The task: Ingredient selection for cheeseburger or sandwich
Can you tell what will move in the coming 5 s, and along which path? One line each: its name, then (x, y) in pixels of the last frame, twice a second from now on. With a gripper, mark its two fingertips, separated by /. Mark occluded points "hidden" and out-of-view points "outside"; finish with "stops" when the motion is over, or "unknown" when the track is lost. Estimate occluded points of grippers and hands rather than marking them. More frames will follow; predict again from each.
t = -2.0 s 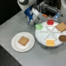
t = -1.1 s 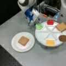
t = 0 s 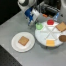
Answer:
green lettuce leaf: (39, 27) (38, 25) (35, 23) (30, 25) (26, 28) (24, 31) (23, 33) (22, 34) (22, 36) (21, 38) (21, 39)
gripper: (39, 25)/(39, 25) (38, 24)/(38, 24) (34, 21)/(34, 21) (32, 22)/(32, 22) (26, 27)/(26, 26) (24, 29)/(24, 29) (23, 31)/(23, 31) (22, 33)/(22, 33) (21, 34)/(21, 34) (20, 36)/(20, 36) (20, 37)/(21, 37)

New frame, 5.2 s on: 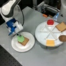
green lettuce leaf: (21, 39) (21, 39) (21, 39) (21, 39) (22, 39) (22, 39) (23, 41) (25, 42) stops
gripper: (20, 37)/(21, 37) (21, 37)/(21, 37) (21, 37)/(21, 37) (21, 37)/(21, 37) (21, 37)/(21, 37) (21, 37)/(21, 37) (21, 38)/(22, 38) (20, 39)/(23, 37) (19, 38)/(23, 36) (21, 33)/(25, 32) (27, 30)/(32, 32)

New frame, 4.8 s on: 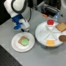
gripper: (24, 32)/(28, 32) (29, 25)/(36, 28) (36, 23)/(44, 25) (41, 25)/(50, 27) (43, 26)/(51, 29) (44, 27)/(52, 30) (45, 27)/(53, 31) (46, 28)/(54, 32) (47, 28)/(54, 32) (48, 30)/(56, 33) (47, 31)/(55, 34)

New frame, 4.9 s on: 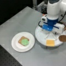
bread slice: (62, 27) (62, 27) (61, 27) (59, 24) (55, 23) (51, 23) (48, 22) stops
brown burger patty: (63, 38) (63, 38) (63, 38) (64, 35) (63, 31) (61, 28) (60, 25) hidden (59, 25) stops
yellow cheese slice: (50, 43) (50, 43) (51, 43) (55, 43) (58, 40) (61, 38) (64, 35) stops
gripper: (47, 30)/(55, 34) (46, 31)/(54, 34) (45, 31)/(54, 34) (45, 32)/(54, 33) (48, 33)/(56, 32) (48, 34)/(55, 31) (48, 34)/(55, 31) (50, 33)/(57, 29) (53, 27)/(62, 24) (46, 22)/(56, 22) (41, 19)/(49, 22)

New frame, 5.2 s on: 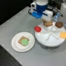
gripper: (37, 19)/(45, 23) (31, 18)/(37, 22) (31, 19)/(37, 22) (32, 21)/(36, 23) (32, 24)/(36, 25) (33, 25)/(37, 25) (33, 27)/(38, 26) (34, 28)/(38, 26) (35, 28)/(39, 27) stops

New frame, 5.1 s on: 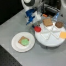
red tomato slice: (38, 29) (38, 29) (38, 29) (38, 29) (38, 29) (38, 29) (37, 29) (36, 27) (33, 25) (29, 27) (25, 30)
gripper: (35, 29)/(39, 27) (35, 29)/(39, 27) (35, 29)/(39, 27) (36, 29)/(39, 27) (37, 29)/(37, 28) (37, 29)/(37, 28) (36, 28)/(37, 28) (35, 26)/(35, 25) (32, 24)/(32, 24) (28, 25)/(28, 25) (21, 32)/(21, 32)

